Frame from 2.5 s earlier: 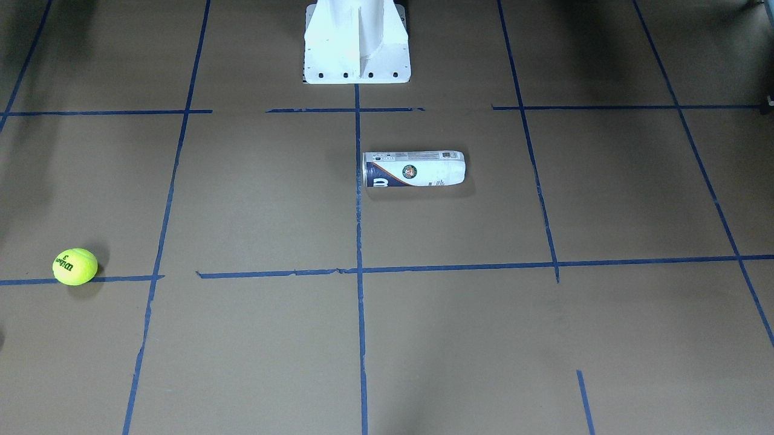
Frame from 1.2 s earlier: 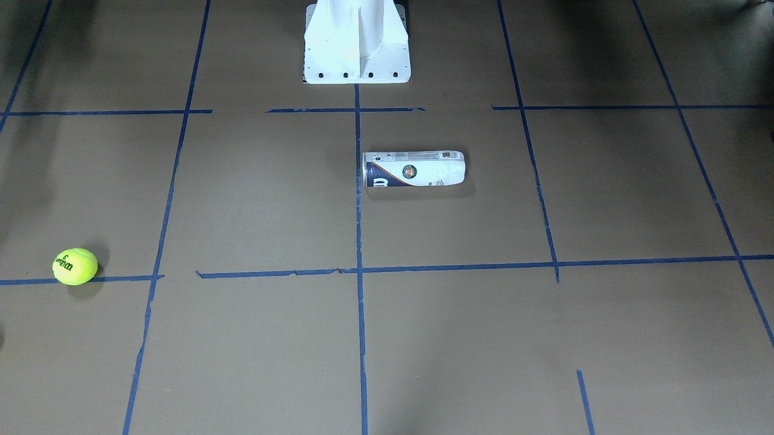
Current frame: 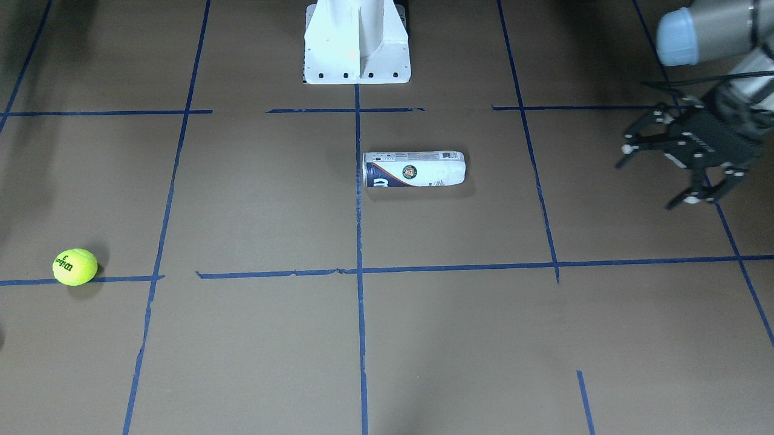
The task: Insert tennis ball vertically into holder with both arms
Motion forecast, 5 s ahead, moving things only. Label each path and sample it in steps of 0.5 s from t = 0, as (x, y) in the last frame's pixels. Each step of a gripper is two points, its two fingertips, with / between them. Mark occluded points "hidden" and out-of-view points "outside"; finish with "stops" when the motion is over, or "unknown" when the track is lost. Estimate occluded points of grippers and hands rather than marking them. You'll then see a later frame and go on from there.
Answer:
robot's left gripper: (676, 207)/(628, 170) (520, 198)/(485, 157) (418, 169)/(394, 133) (390, 157)/(377, 125) (394, 162)/(387, 131) (381, 173)/(376, 143) (382, 177)/(376, 147) (377, 186)/(373, 156) (382, 192)/(378, 162) (383, 196)/(379, 167) (385, 196)/(381, 171)

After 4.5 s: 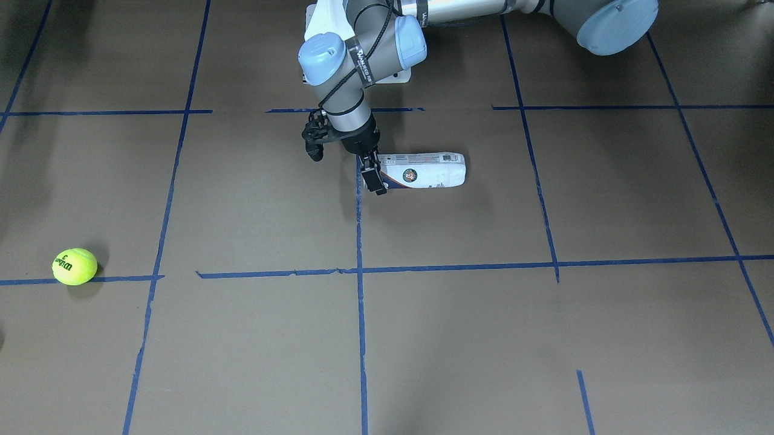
white tennis ball can: (416, 170) (416, 171) (413, 169) (407, 166) (402, 162) (375, 148) (348, 134) (337, 135) (348, 160) (361, 185) (364, 188)
robot's left gripper: (383, 196)/(379, 167) (385, 196)/(381, 171) (386, 196)/(383, 172) (384, 192)/(381, 174) (365, 179)/(361, 160) (337, 160)/(327, 139) (319, 151)/(305, 125) (325, 147)/(311, 119) (342, 181)/(327, 154) (355, 196)/(341, 169) (360, 202)/(344, 174)

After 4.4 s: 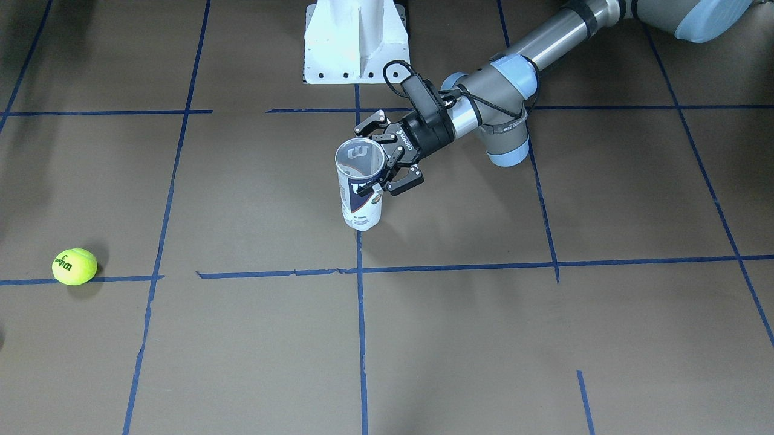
robot's left gripper: (354, 194)/(339, 167) (359, 201)/(344, 174) (361, 203)/(345, 175) (365, 207)/(346, 175) stops
robot's right gripper: outside outside outside outside outside outside (4, 196)/outside (56, 222)/(3, 233) (84, 249)/(32, 263) (98, 262)/(48, 276) (102, 265)/(55, 279)

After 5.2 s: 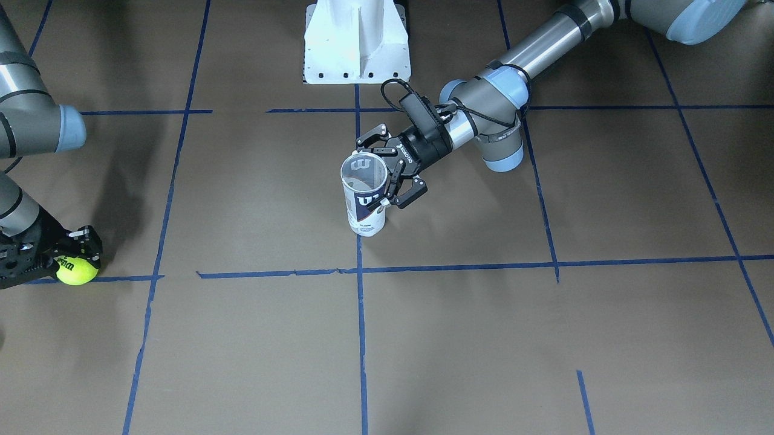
yellow tennis ball: (76, 266) (127, 233) (177, 199) (227, 174) (278, 166) (328, 159) (363, 154) (358, 157) hidden hidden hidden
robot's right gripper: (100, 268)/(65, 278) (121, 257)/(87, 266) (185, 219)/(150, 224) (274, 161)/(237, 162) (359, 154)/(320, 152) (382, 161)/(343, 156) (378, 164)/(341, 159) (374, 166)/(337, 162) (380, 165)/(328, 158) (379, 164)/(327, 158) (360, 163)/(307, 162)

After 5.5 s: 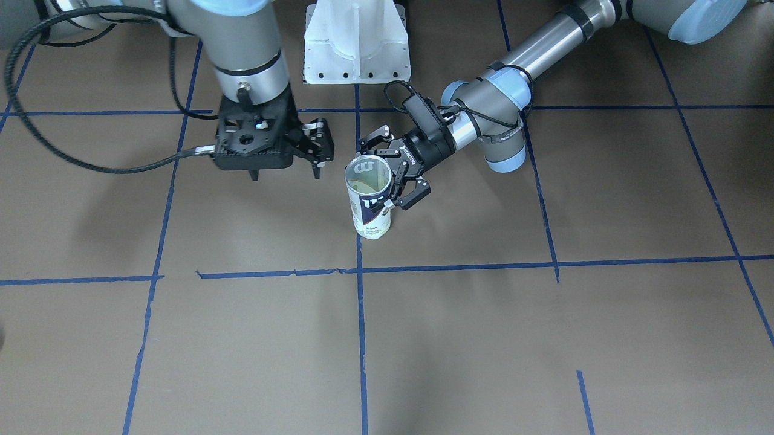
robot's right gripper: (311, 176)/(255, 178) (244, 189)/(186, 196) (138, 217)/(73, 230) (76, 275)/(12, 295) (17, 311)/outside outside outside outside outside outside (14, 342)/outside

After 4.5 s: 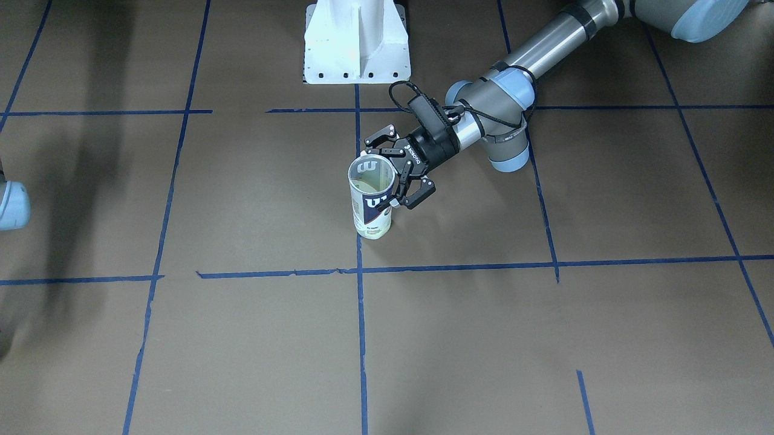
yellow tennis ball: hidden hidden (94, 291) (156, 257) (252, 203) (348, 150) (367, 156) (370, 158) (369, 157) (369, 163) (371, 191)
robot's right gripper: outside (18, 341)/outside (76, 312)/(36, 323) (210, 209)/(172, 213) (310, 140)/(272, 140) (368, 148)/(329, 146) (391, 159)/(353, 155) (388, 160)/(351, 156) (388, 157)/(352, 153) (387, 158)/(348, 154) (392, 157)/(341, 151)

